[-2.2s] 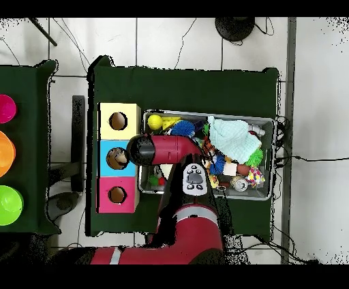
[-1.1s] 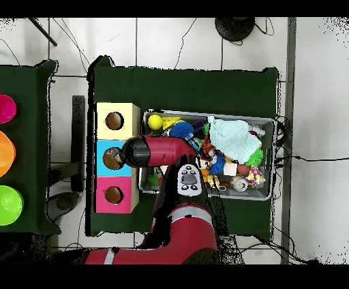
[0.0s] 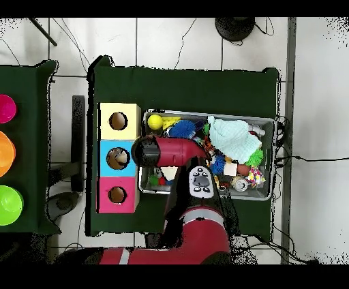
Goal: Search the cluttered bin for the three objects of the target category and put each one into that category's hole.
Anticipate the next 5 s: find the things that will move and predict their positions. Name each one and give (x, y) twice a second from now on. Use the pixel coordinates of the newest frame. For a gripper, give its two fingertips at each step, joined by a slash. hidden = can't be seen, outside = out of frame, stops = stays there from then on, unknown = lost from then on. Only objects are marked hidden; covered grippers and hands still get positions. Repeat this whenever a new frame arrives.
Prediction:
blue spiky ball: (183, 130) (191, 125) stops
gripper: (151, 141)/(161, 142) (162, 139)/(171, 141) (164, 136)/(174, 137) (159, 135)/(169, 136) (157, 137)/(167, 138) (158, 137)/(167, 138) (156, 137)/(166, 138) (153, 138)/(163, 139) (152, 137)/(162, 139) (148, 136)/(158, 138) (148, 137)/(158, 139)

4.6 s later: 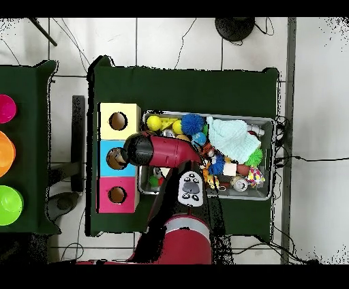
gripper: (148, 137)/(158, 139) (148, 137)/(158, 139) (149, 133)/(159, 135) (152, 130)/(162, 132) (152, 130)/(162, 132) (151, 133)/(161, 135) (151, 142)/(157, 143) (153, 144)/(153, 144) (151, 145)/(152, 145) (147, 149)/(147, 149) (149, 143)/(150, 143)

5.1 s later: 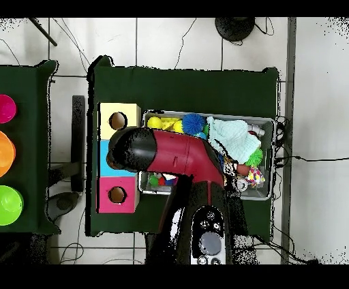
clear plastic bottle: hidden hidden (131, 152) (127, 153) (118, 154) (112, 156) (111, 157) (114, 156) (119, 154) stops
gripper: (149, 142)/(150, 142) (146, 142)/(146, 143) (133, 149)/(133, 149) (123, 158)/(124, 158) (115, 156)/(115, 156) (108, 161)/(109, 161) (110, 160)/(110, 160) (116, 158)/(116, 158) (119, 156)/(120, 156) stops

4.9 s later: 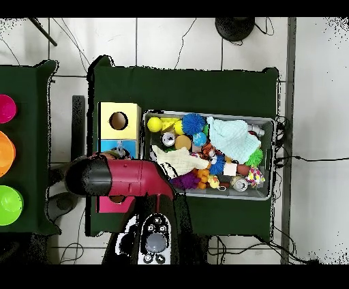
gripper: (119, 156)/(119, 156) (119, 156)/(119, 156) (119, 156)/(119, 156) (117, 154)/(125, 155) (120, 153)/(132, 154) (126, 163)/(138, 165) (126, 171)/(141, 174) (148, 151)/(163, 154) (188, 128)/(201, 132) (194, 126)/(206, 130) (188, 128)/(199, 131)

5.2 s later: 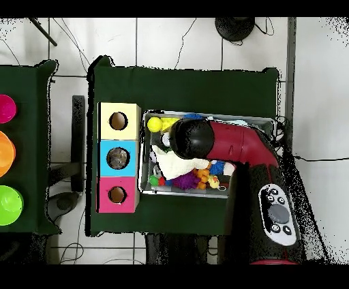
gripper: (187, 130)/(199, 132) (187, 131)/(199, 133) (179, 136)/(190, 138) (164, 146)/(176, 147) (161, 151)/(172, 151) (166, 154)/(177, 155) (174, 162)/(184, 162) (174, 162)/(184, 163) (168, 164)/(178, 164) (174, 163)/(174, 163) (177, 159)/(177, 159)

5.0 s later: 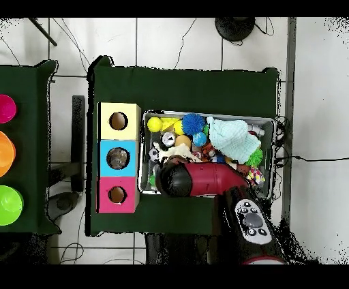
cream cloth: (176, 159) (179, 162) hidden hidden hidden (173, 144) (169, 143) (161, 143) (159, 146) (161, 149) (165, 150)
gripper: (177, 159)/(177, 159) (182, 165)/(182, 165) (192, 163)/(192, 163) (202, 152)/(202, 152) (198, 151)/(198, 151) (181, 149)/(181, 149) (164, 146)/(164, 146) (155, 144)/(155, 144) (155, 150)/(155, 150) (158, 155)/(158, 155) (172, 154)/(172, 154)

